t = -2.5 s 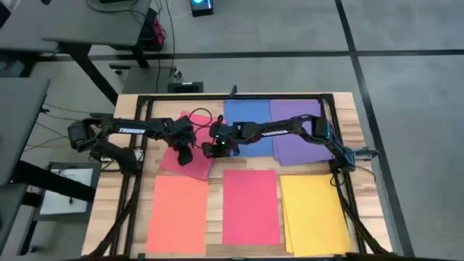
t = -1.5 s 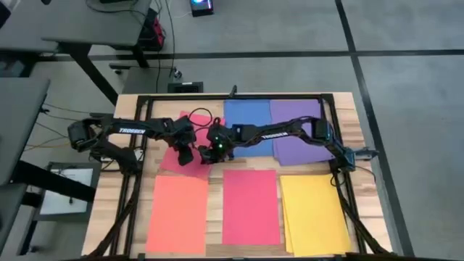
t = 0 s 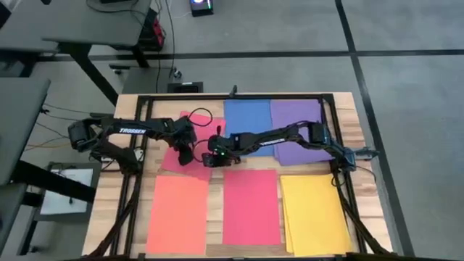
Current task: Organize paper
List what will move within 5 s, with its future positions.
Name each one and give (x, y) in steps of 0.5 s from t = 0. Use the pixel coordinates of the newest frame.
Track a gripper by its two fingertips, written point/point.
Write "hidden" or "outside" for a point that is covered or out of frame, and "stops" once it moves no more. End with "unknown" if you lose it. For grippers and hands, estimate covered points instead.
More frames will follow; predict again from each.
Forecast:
pink paper sheet: (194, 144) (194, 144) (193, 143) (192, 143) (192, 143) (192, 143) (192, 144) (192, 145) (191, 144) (204, 151) (229, 176)
left gripper: (191, 149)/(191, 146) (191, 149)/(191, 146) (191, 149)/(191, 146) (191, 149)/(191, 146) (191, 149)/(191, 146) (191, 149)/(191, 146) (191, 149)/(191, 146) (191, 148)/(190, 145) (189, 144)/(189, 139) (186, 138)/(185, 131) (178, 134)/(177, 130)
right gripper: (217, 164)/(218, 157) (213, 163)/(214, 157) (209, 161)/(211, 155) (206, 157)/(208, 152) (205, 157)/(207, 151) (207, 158)/(208, 150) (209, 155)/(210, 150) (209, 151)/(210, 148) (210, 148)/(210, 145) (219, 155)/(220, 153) (240, 183)/(239, 181)

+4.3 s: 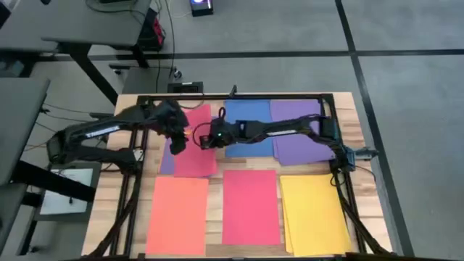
pink paper sheet: (194, 141) (219, 166) (244, 190) (248, 197) (248, 200) (247, 202) (246, 204) stops
left gripper: (188, 140)/(188, 132) (181, 136)/(180, 130) (174, 132)/(173, 129) (173, 133)/(172, 130) (174, 135)/(172, 132) stops
right gripper: (211, 144)/(212, 141) (232, 172)/(231, 169) (252, 200)/(251, 197) (258, 207)/(257, 204) (261, 209)/(259, 206) (263, 211)/(261, 208) (263, 211)/(261, 209) (264, 213)/(263, 210) (264, 213)/(262, 209) (263, 210)/(262, 205) (263, 207)/(261, 202)

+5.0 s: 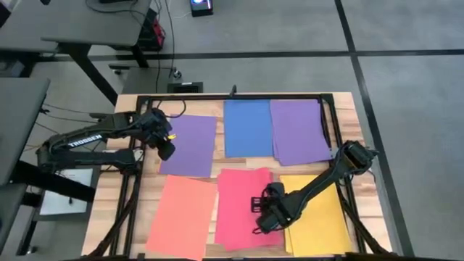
left gripper: (175, 138)/(173, 135) (175, 138)/(174, 135) (175, 138)/(174, 135) (175, 138)/(174, 135) (175, 138)/(174, 135) (178, 141)/(177, 138) (184, 146)/(183, 143) (191, 150)/(191, 147) (196, 152)/(195, 149) stops
right gripper: (263, 207)/(261, 202) (265, 210)/(263, 205) (262, 204)/(260, 199) (265, 209)/(262, 202) (268, 214)/(264, 205) (243, 193)/(241, 184) (219, 169)/(219, 160) (216, 162)/(217, 153) stops

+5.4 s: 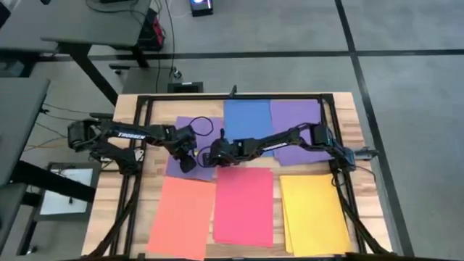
purple paper sheet: (195, 147) (194, 147) (195, 147) (195, 148) (195, 147) (196, 148) (196, 149) (218, 146) (257, 138) (297, 130) (297, 130)
left gripper: (199, 154)/(198, 151) (199, 154)/(198, 152) (198, 155)/(198, 152) (198, 155)/(197, 152) (198, 155)/(197, 152) (198, 156)/(198, 153) (198, 155)/(198, 152) (196, 150)/(195, 147) (193, 143)/(192, 140) (190, 136)/(189, 133) (190, 135)/(189, 132)
right gripper: (214, 164)/(215, 157) (210, 163)/(210, 157) (210, 163)/(211, 156) (211, 162)/(212, 154) (211, 162)/(212, 154) (212, 166)/(214, 158) (211, 159)/(212, 156) (233, 152)/(234, 150) (267, 141)/(268, 138) (302, 129)/(302, 126) (303, 132)/(305, 128)

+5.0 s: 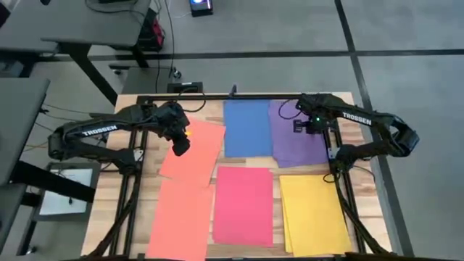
blue paper stack: (249, 128) (249, 128) (245, 128) (241, 129) stops
right gripper: (303, 132)/(305, 128) (309, 134)/(312, 126) (285, 137)/(287, 131) (260, 141)/(262, 136) (243, 141)/(244, 137) (255, 130)/(256, 127) (269, 127)/(271, 125) (271, 131)/(272, 129) (273, 131)/(275, 129) (271, 125)/(272, 123) (273, 151)/(274, 148)

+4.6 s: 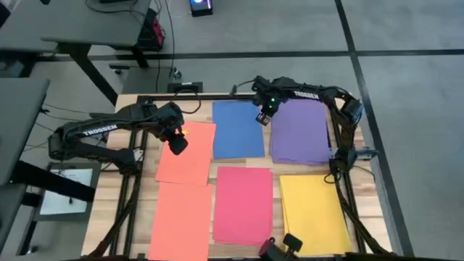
left gripper: (188, 133)/(187, 130) (186, 135)/(186, 132) (186, 136)/(186, 133) (186, 136)/(186, 133) (186, 137)/(185, 134) (184, 137)/(183, 134) (184, 137)/(183, 134) (184, 137)/(183, 134) (183, 139)/(183, 136) (186, 152)/(186, 149) (186, 159)/(185, 156)
right gripper: (270, 123)/(271, 121) (274, 158)/(275, 155) (280, 167)/(280, 164) (281, 162)/(281, 159) (281, 161)/(281, 158) (270, 157)/(270, 154) (268, 146)/(269, 143) (275, 148)/(276, 145) (249, 146)/(250, 144) (222, 167)/(223, 162) (211, 170)/(212, 165)

